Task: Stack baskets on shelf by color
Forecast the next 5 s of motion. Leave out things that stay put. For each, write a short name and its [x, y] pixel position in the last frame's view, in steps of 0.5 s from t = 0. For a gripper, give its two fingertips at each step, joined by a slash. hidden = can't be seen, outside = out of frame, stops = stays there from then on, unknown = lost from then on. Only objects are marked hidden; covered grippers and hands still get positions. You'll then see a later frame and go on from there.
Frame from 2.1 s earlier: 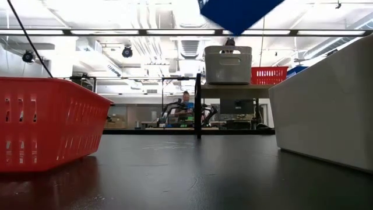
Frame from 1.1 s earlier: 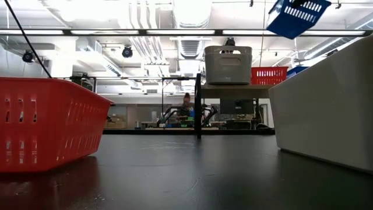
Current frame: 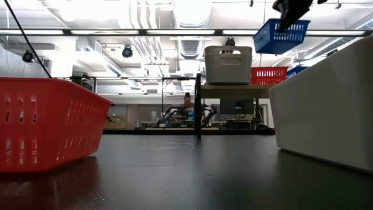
blue plastic basket: [281, 37] [291, 47] [296, 55] [298, 61] [300, 62] [302, 63] [303, 65] [305, 70] [307, 74] stops
right gripper: [279, 32]/[282, 32] [288, 44]/[291, 43] [294, 53]/[297, 51] [296, 59]/[299, 58] [299, 60]/[301, 59] [299, 60]/[302, 59] [299, 60]/[302, 59] [296, 55]/[299, 55] [286, 35]/[289, 34] [263, 12]/[266, 12] outside

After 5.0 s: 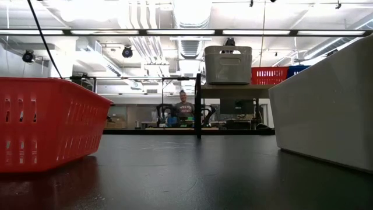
red plastic basket: [44, 124] [44, 124] [44, 124] [58, 124] [76, 125] [104, 125] [117, 125] [137, 125] stops
left gripper: outside outside [98, 42]/[111, 36] [101, 74]/[111, 70] [104, 113]/[111, 112] [53, 73]/[67, 77] [35, 96]/[50, 99] [90, 107]/[96, 106] [101, 60]/[103, 60] [113, 12]/[111, 15] [113, 11]/[111, 15]
right gripper: outside outside [295, 19]/[308, 23] [294, 21]/[305, 28] [293, 24]/[301, 34] [286, 19]/[291, 31] [259, 11]/[262, 21] [216, 18]/[220, 24] [180, 42]/[184, 48] [145, 67]/[147, 71] [131, 76]/[135, 82]

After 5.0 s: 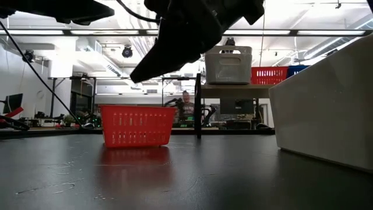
red plastic basket: [137, 125] [135, 125] [159, 79] [183, 32] [217, 7] [255, 21] [267, 40] [267, 52] [267, 64] [270, 68] [270, 71]
left gripper: [113, 11]/[111, 15] [114, 11]/[111, 15] [113, 9]/[111, 13] [113, 7]/[111, 11] [114, 5]/[111, 8] [114, 3]/[112, 7] [114, 3]/[112, 6] [115, 2]/[113, 5] [115, 1]/[113, 4] stops
right gripper: [131, 76]/[135, 82] [112, 120]/[117, 124] outside outside outside outside [259, 29]/[261, 28] [257, 43]/[260, 43] [256, 58]/[258, 57] [258, 62]/[261, 61] [260, 54]/[263, 54]

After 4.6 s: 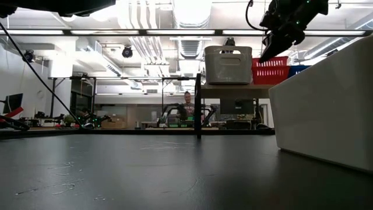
right gripper: [259, 62]/[261, 62] [261, 51]/[263, 52] [259, 55]/[262, 55] [252, 70]/[255, 70] [246, 76]/[249, 76] [245, 76]/[248, 76] [248, 65]/[251, 65] [250, 48]/[253, 48] [252, 31]/[254, 33] outside [244, 12]/[246, 15]

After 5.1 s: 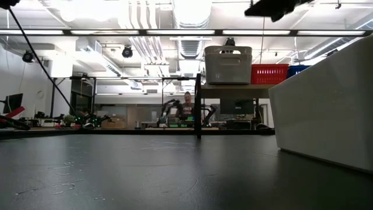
light gray plastic bin: [335, 105] [335, 105] [335, 105] [335, 105] [335, 105] [335, 105] [335, 105] [335, 105] [335, 105] [335, 105] [330, 93]
left gripper: outside [121, 2]/[118, 2] [102, 34]/[107, 31] [83, 43]/[98, 40] [86, 43]/[103, 42] [148, 27]/[145, 32] [156, 12]/[153, 17] [158, 6]/[156, 12] [158, 5]/[150, 10] [159, 1]/[151, 4] [159, 1]/[150, 4]
right gripper: [244, 12]/[246, 15] [241, 19]/[243, 23] [258, 12]/[262, 12] [269, 16]/[279, 13] [276, 21]/[290, 15] outside [332, 1]/[336, 4] [340, 24]/[353, 25] [327, 32]/[357, 34] [322, 50]/[356, 48] [318, 45]/[338, 44]

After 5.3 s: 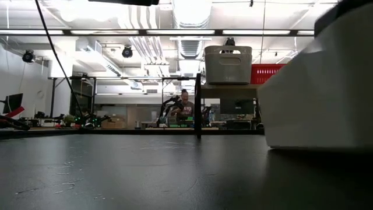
light gray plastic bin: [328, 86] [293, 56] [259, 26] [232, 5] [231, 25] [229, 36] [227, 38] [227, 37] [226, 38] [226, 44] [226, 52]
left gripper: [159, 2]/[149, 5] outside outside outside [128, 4]/[124, 9] [131, 10]/[128, 16] [133, 15]/[130, 20] [134, 14]/[130, 20] [134, 14]/[131, 20] [134, 13]/[131, 19] [135, 10]/[132, 16]
right gripper: [316, 40]/[328, 41] outside outside outside [225, 30]/[228, 27] [223, 34]/[226, 31] [221, 35]/[224, 33] [221, 35]/[224, 33] [221, 36]/[224, 34] [222, 40]/[224, 39] [223, 46]/[226, 44]

